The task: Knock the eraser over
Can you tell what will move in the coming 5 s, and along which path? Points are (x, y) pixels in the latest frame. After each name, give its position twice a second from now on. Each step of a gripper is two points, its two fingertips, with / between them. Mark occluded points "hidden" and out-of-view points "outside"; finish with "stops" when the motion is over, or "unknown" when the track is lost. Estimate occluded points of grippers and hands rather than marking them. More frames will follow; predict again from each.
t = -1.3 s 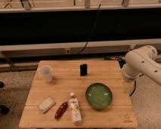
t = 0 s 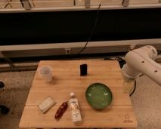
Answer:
robot's right gripper: (124, 93)/(119, 74) (123, 90)/(118, 72) (119, 85)/(114, 68) (114, 81)/(110, 65) (111, 81)/(107, 66) (109, 80)/(105, 66) (108, 80)/(104, 65) (107, 79)/(103, 65) (105, 77)/(102, 67) (103, 73)/(102, 70) (100, 72)/(100, 71)

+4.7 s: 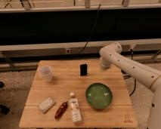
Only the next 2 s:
robot's right gripper: (101, 72)/(101, 71) (99, 72)/(99, 71) (95, 72)/(95, 71) (89, 71)/(89, 70) (83, 70)/(82, 69)

